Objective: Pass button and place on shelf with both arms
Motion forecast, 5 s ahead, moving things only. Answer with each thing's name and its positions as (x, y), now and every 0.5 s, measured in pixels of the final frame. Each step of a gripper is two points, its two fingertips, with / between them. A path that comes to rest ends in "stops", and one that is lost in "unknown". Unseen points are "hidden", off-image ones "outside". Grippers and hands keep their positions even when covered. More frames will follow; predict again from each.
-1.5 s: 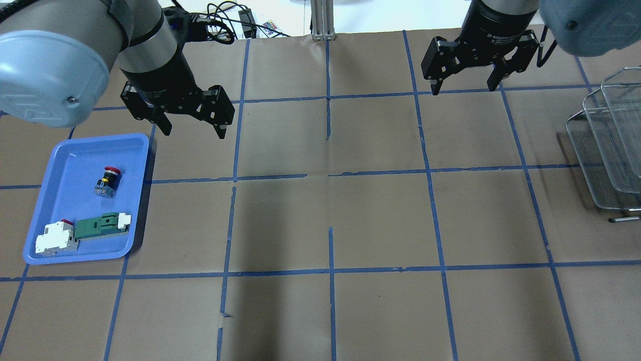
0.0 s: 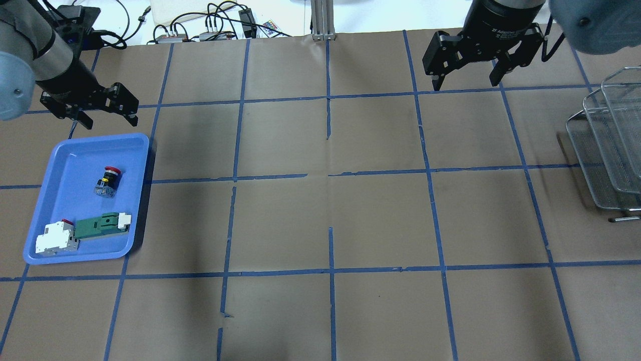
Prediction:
red-capped push button: (107, 182) (107, 182) (107, 182) (107, 182) (109, 175) (149, 155) (204, 136) (257, 122) (308, 114) (359, 105) (397, 102)
robot's left gripper: (92, 125)/(134, 122) (79, 138)/(112, 141) (91, 166)/(121, 170) (97, 187)/(115, 189) (100, 185)/(110, 186) (134, 164)/(144, 168) (208, 135)/(217, 143) (247, 128)/(255, 137) (296, 118)/(302, 129) (352, 106)/(356, 120) (390, 100)/(393, 115)
robot's right gripper: (438, 87)/(491, 82) (437, 86)/(490, 80) (437, 87)/(489, 80) (436, 86)/(489, 80) (437, 86)/(489, 80) (438, 83)/(489, 74) (445, 71)/(488, 59) (481, 60)/(510, 39) (465, 68)/(477, 41) (460, 96)/(457, 57) (462, 103)/(454, 62)

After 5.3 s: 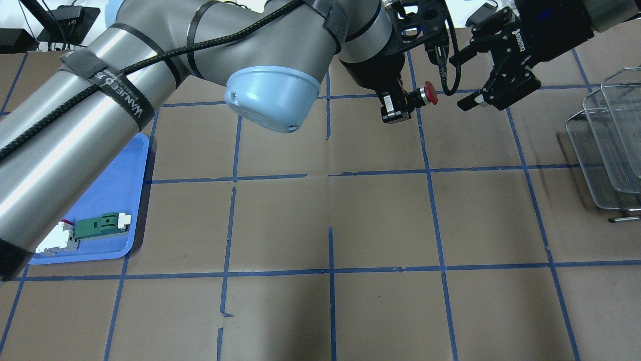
red-capped push button: (412, 102) (419, 103) (423, 101) (425, 100) (426, 99) (426, 99) (427, 99) (428, 98) (475, 98) (582, 104) (636, 111)
robot's left gripper: (402, 102)/(405, 118) (411, 104)/(414, 119) (415, 101)/(418, 118) (416, 99)/(419, 116) (416, 99)/(419, 116) (417, 99)/(420, 116) (416, 96)/(421, 117) (388, 73)/(405, 119) (281, 73)/(315, 98) (220, 98)/(262, 108) (189, 112)/(234, 122)
robot's right gripper: (459, 106)/(452, 65) (451, 104)/(444, 63) (451, 115)/(444, 72) (450, 120)/(443, 76) (445, 119)/(439, 76) (438, 111)/(434, 85) (436, 109)/(434, 89) (437, 108)/(434, 88) (480, 111)/(478, 94) (589, 110)/(589, 93) outside

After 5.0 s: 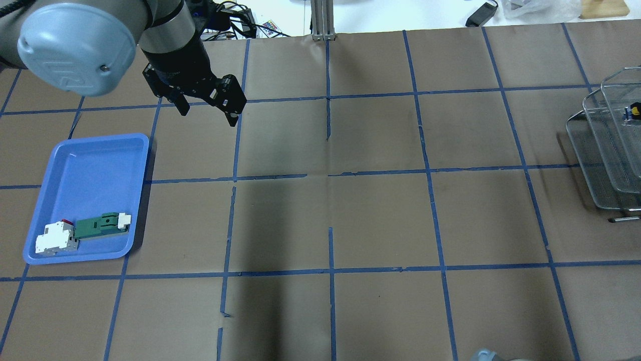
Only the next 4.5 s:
robot's right gripper: outside outside outside outside outside outside (607, 119)/(635, 85) (507, 123)/(554, 98) (474, 102)/(528, 92) (470, 102)/(527, 94)

